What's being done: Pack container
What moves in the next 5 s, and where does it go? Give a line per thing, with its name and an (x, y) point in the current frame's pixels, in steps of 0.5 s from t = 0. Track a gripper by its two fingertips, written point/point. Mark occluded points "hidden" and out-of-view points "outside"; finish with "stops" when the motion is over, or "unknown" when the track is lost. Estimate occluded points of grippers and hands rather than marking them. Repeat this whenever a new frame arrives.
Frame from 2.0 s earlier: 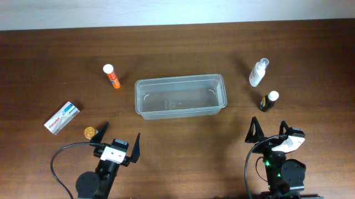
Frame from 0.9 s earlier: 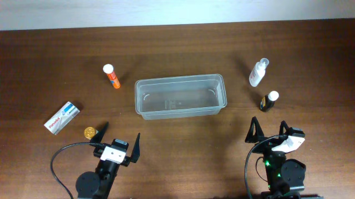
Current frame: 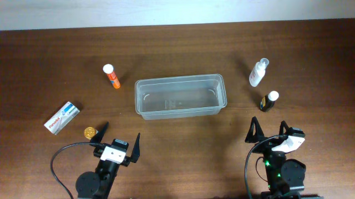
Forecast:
white spray bottle: (258, 72) (258, 72) (258, 72) (258, 72) (258, 72) (258, 72) (258, 72) (258, 73) (256, 68) (253, 61) (222, 74)
robot's right gripper: (254, 118)/(278, 122) (253, 117)/(278, 120) (257, 100)/(286, 101) (247, 53)/(278, 55) (258, 53)/(285, 57) (251, 65)/(273, 68) (251, 67)/(267, 69) (256, 69)/(261, 70) (258, 66)/(262, 66) (249, 55)/(254, 56) (213, 70)/(218, 68)

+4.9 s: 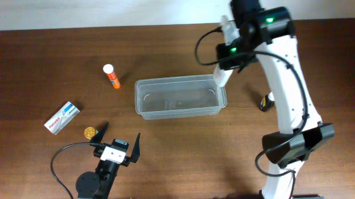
white spray bottle: (224, 72) (212, 85) stops
robot's right gripper: (219, 67)/(224, 66) (207, 79)/(212, 78) (205, 82)/(209, 81) (206, 84)/(211, 84) (204, 83)/(214, 83) (203, 82)/(219, 81) (229, 66)/(255, 66) (267, 71)/(292, 78) (259, 89)/(280, 94) (258, 100)/(269, 102) (262, 101)/(267, 103)

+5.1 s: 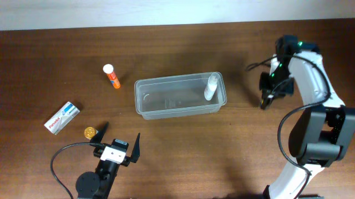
dark bottle with white cap: (269, 98) (248, 75) (209, 77) (199, 86) hidden hidden hidden hidden hidden (209, 102) (209, 102)
robot's right gripper: (264, 98)/(268, 99) (253, 70)/(259, 70) (201, 77)/(207, 75) (195, 89)/(200, 88) (199, 101)/(204, 99) (206, 104)/(211, 103) (206, 104)/(215, 101) (205, 104)/(216, 101) (207, 96)/(222, 91) (240, 63)/(272, 64) (309, 62)/(339, 80)

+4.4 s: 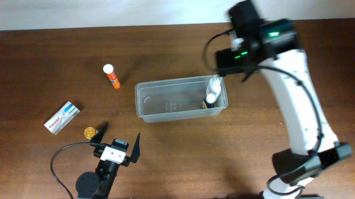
robot's left gripper: (109, 123)/(138, 133) (109, 123)/(138, 133) (106, 117)/(137, 129) (102, 80)/(132, 90) (109, 99)/(136, 103) (90, 114)/(118, 106) (83, 128)/(108, 115) (83, 133)/(107, 122) (84, 136)/(108, 124) (90, 137)/(106, 129) (93, 134)/(103, 129)
robot's right gripper: (225, 68)/(256, 65) (300, 61)/(330, 76) (321, 65)/(350, 84) stops

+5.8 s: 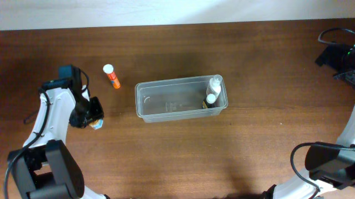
small jar with gold lid: (95, 123) (116, 101) hidden (153, 98) (151, 100) stops
robot's left gripper: (91, 124)/(102, 120) (112, 98)/(123, 97) (143, 80)/(155, 81) (151, 92)/(162, 93) (149, 97)/(159, 99) (146, 98)/(157, 99) (146, 97)/(157, 98) (146, 99)/(157, 101) (144, 99)/(160, 101) (143, 86)/(161, 88) (126, 73)/(148, 72)

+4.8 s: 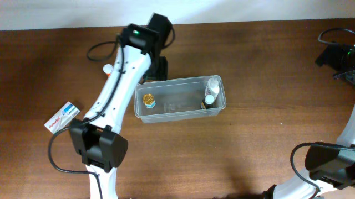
robot's left gripper: (139, 76)/(160, 77) (100, 79)/(123, 74) (74, 81)/(98, 72) (50, 115)/(82, 100) (50, 114)/(79, 99) (75, 74)/(103, 69) (94, 60)/(120, 58) (99, 67)/(124, 66) (107, 68)/(116, 67) (108, 71)/(114, 71) (108, 66)/(115, 66)

